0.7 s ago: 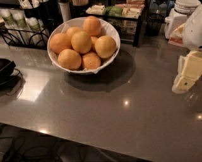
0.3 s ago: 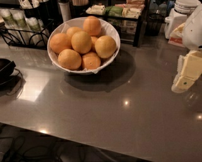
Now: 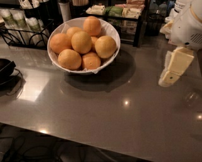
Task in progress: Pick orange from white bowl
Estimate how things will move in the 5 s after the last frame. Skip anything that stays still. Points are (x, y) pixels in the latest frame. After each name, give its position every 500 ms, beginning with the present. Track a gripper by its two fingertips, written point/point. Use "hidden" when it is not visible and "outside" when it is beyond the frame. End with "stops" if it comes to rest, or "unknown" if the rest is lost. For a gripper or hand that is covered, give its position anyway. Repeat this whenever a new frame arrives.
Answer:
white robot gripper with cream fingers: (162, 84)/(161, 31) (149, 76)/(149, 25) (135, 68)/(138, 19) (121, 61)/(129, 15) (106, 54)/(118, 12) (102, 50)/(110, 20) (101, 49)/(105, 27) (100, 55)/(106, 28) (101, 57)/(105, 32) (101, 58)/(105, 35) (101, 58)/(104, 36)

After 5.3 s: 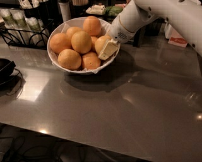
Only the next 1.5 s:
yellowish orange: (105, 46) (102, 41) (100, 36) (98, 32)
white robot gripper with cream fingers: (101, 58)/(104, 37) (99, 53)/(101, 32) (96, 49)/(98, 26) (95, 46)/(96, 22)

